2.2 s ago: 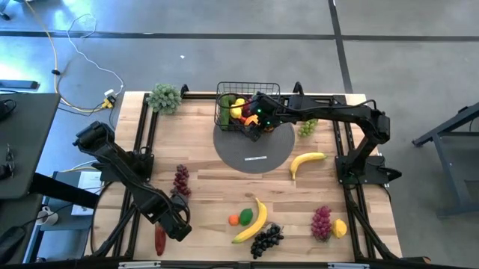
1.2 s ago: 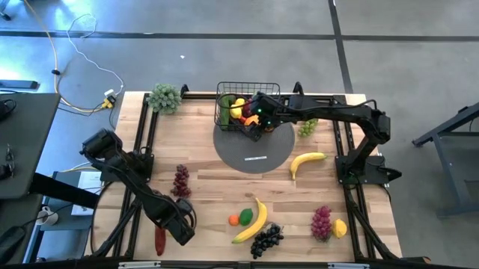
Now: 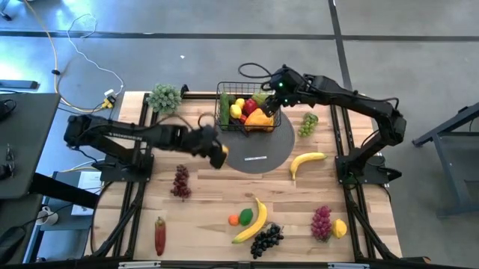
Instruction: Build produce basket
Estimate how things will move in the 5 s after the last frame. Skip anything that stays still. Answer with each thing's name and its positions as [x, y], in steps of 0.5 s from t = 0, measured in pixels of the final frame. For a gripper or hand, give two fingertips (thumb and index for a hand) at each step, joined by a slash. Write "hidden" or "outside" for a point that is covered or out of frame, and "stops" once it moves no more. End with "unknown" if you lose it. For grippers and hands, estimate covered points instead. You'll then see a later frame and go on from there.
yellow-orange fruit: [222, 150] [226, 111] [226, 103] [228, 106] [229, 108] [231, 123] stops
robot's left gripper: [221, 150]/[226, 154] [225, 110]/[230, 114] [224, 98]/[229, 103] [229, 104]/[233, 110] [229, 105]/[233, 113] [228, 104]/[233, 114] [223, 94]/[227, 104] [210, 95]/[215, 106] stops
robot's right gripper: [266, 102]/[274, 95] [264, 92]/[273, 87] [263, 92]/[272, 87] [263, 92]/[272, 88] [264, 98]/[273, 96] [268, 107]/[279, 105] [281, 111]/[292, 109] [291, 124]/[302, 122] [295, 147]/[305, 142] [303, 159]/[303, 148] [298, 163]/[296, 153]

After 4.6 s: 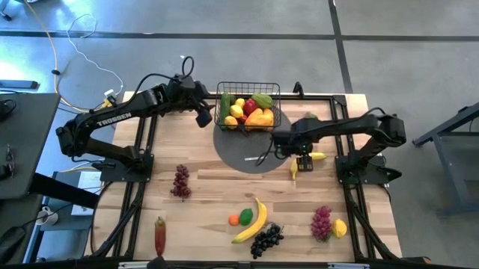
yellow banana: [304, 160] [305, 161] [305, 163] [306, 164] [294, 162] [280, 154] [267, 125] [269, 93] stops
robot's left gripper: [210, 95]/[215, 105] [209, 95]/[215, 105] [209, 94]/[216, 103] [210, 92]/[217, 101] [208, 89]/[215, 98] [207, 87]/[214, 97] [207, 87]/[214, 97] [206, 85]/[212, 96] [197, 77]/[205, 87] stops
robot's right gripper: [303, 160]/[302, 149] [299, 165]/[296, 155] [299, 168]/[297, 159] [298, 166]/[298, 162] [292, 166]/[293, 162] [272, 155]/[275, 151] [260, 120]/[263, 117] [268, 83]/[272, 81] [267, 84]/[272, 82] [267, 87]/[273, 86] [268, 87]/[277, 86]

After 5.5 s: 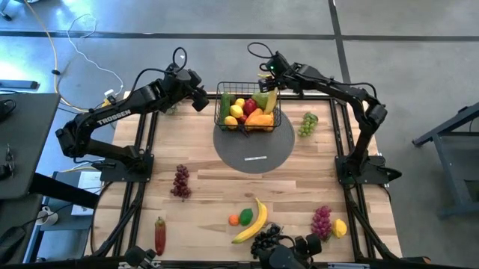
dark red grape bunch: [181, 183] [181, 183] [181, 183] [181, 183] [181, 183] [181, 183] [181, 184] [181, 185] [186, 179] [197, 159] [207, 122]
robot's left gripper: [195, 76]/[203, 85] [200, 97]/[206, 106] [196, 120]/[202, 130] [189, 139]/[196, 147] [181, 159]/[192, 163] [173, 174]/[185, 175] [174, 178]/[185, 178] [178, 179]/[187, 181] [185, 179]/[186, 179] [199, 160]/[200, 160] [206, 120]/[206, 120]
robot's right gripper: [270, 83]/[279, 81] [274, 88]/[283, 85] [274, 100]/[283, 95] [276, 112]/[284, 105] [283, 115]/[288, 106] [282, 115]/[286, 106] [282, 115]/[286, 106] [281, 117]/[286, 108] [281, 117]/[286, 107] [282, 115]/[287, 106] [282, 113]/[289, 105]

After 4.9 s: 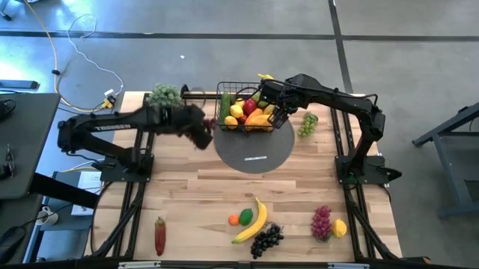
dark red grape bunch: [206, 128] [213, 98] [223, 93] [231, 96] [235, 99] [236, 101] stops
hand on the left: outside outside [173, 262]/[169, 256] [188, 252]/[185, 246] [193, 247]/[190, 238] [190, 250]/[187, 238] [188, 252]/[184, 238] outside outside outside outside
robot's left gripper: [204, 128]/[205, 129] [212, 96]/[212, 96] [223, 86]/[223, 87] [232, 92]/[232, 93] [235, 91]/[235, 95] [232, 90]/[233, 98] [230, 79]/[233, 87] [220, 86]/[223, 94] [215, 91]/[218, 99] [215, 92]/[218, 100] [216, 96]/[218, 104]
robot's right gripper: [282, 113]/[289, 105] [281, 112]/[290, 105] [281, 110]/[290, 103] [279, 107]/[287, 101] [278, 109]/[287, 103] [281, 108]/[290, 102] [283, 109]/[292, 103] [297, 106]/[307, 101] [309, 132]/[319, 131] [314, 164]/[325, 162] [313, 185]/[326, 185]

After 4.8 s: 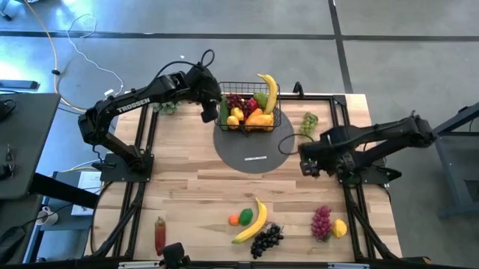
yellow lemon: [339, 228] [339, 228] [339, 228] [339, 228] [339, 228] hidden hidden hidden hidden hidden [300, 161]
robot's right gripper: [316, 178]/[329, 176] [314, 195]/[327, 196] [322, 208]/[337, 209] [326, 220]/[340, 219] [333, 227]/[346, 225] [333, 231]/[346, 229] [333, 232]/[347, 231] [333, 232]/[346, 231] [336, 231]/[344, 230] [321, 214]/[329, 214] [293, 167]/[299, 167]

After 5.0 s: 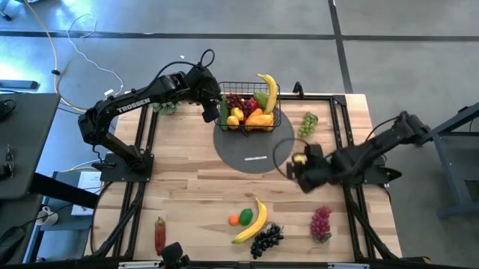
yellow lemon: [300, 161] [277, 122] [259, 101] [248, 105] [245, 113] [243, 122] stops
robot's left gripper: [215, 95]/[218, 103] [213, 92]/[216, 100] [210, 90]/[215, 99] [211, 93]/[217, 100] [211, 107]/[217, 115] [207, 119]/[212, 128] [199, 125]/[203, 135] [191, 139]/[195, 148] [188, 157]/[195, 166] [169, 184]/[179, 190] [156, 207]/[168, 210]
robot's right gripper: [293, 167]/[299, 167] [267, 123]/[273, 122] [250, 100]/[255, 97] [242, 110]/[246, 107] [239, 116]/[244, 113] [240, 114]/[247, 110] [246, 115]/[253, 110] [249, 118]/[257, 113] [257, 131]/[264, 124] stops

